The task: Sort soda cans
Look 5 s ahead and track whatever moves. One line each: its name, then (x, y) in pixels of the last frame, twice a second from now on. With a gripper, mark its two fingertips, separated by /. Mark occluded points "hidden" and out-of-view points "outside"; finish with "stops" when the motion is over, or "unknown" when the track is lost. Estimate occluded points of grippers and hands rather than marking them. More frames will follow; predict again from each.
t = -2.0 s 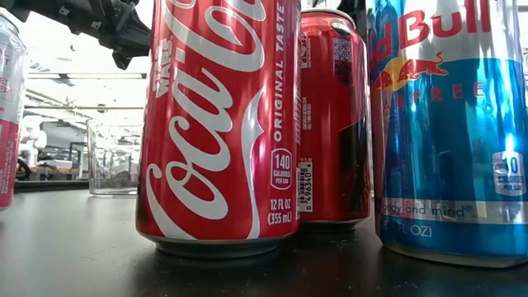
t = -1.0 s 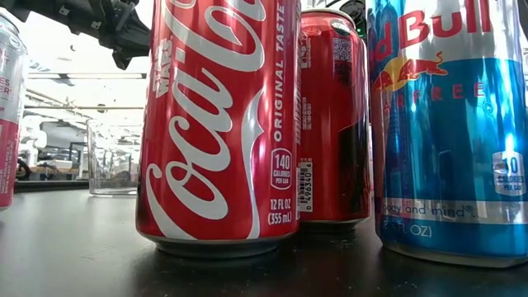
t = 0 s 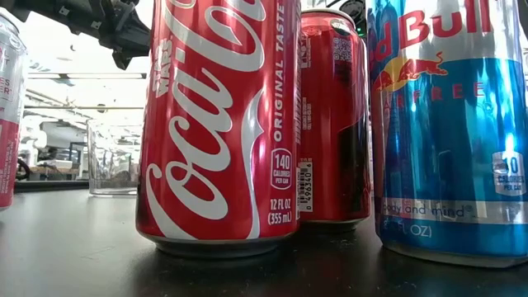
left gripper: (183, 58)/(190, 43) (183, 58)/(190, 43) (183, 58)/(190, 43) (184, 57)/(190, 42) (184, 57)/(191, 42) (198, 40)/(205, 23) outside outside outside outside outside

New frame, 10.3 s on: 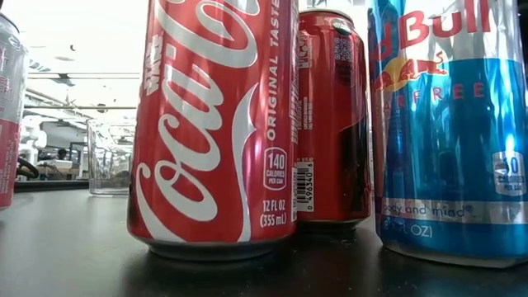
red Coca-Cola can: (217, 107) (214, 106) (214, 106) (214, 106) (214, 107) (214, 107) (194, 97) (134, 48) (219, 21) (205, 83) (179, 144)
left gripper: outside outside outside outside outside outside (145, 55)/(241, 53) (131, 24)/(163, 13) (206, 12)/(230, 6) (203, 81)/(210, 81) (178, 134)/(183, 137)

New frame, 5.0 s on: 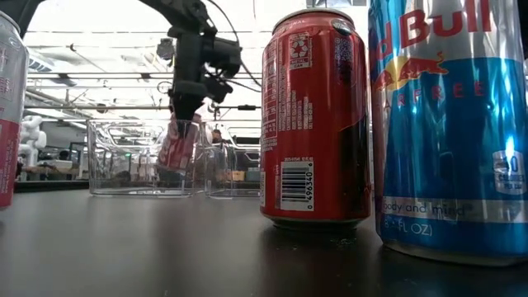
red Coca-Cola can: (179, 144) (172, 149) (167, 156) stops
left gripper: (178, 134)/(183, 137) (170, 144)/(175, 146) (166, 152)/(171, 155) (165, 154)/(171, 157) (162, 152)/(169, 155) (169, 130)/(181, 130) outside outside outside outside outside

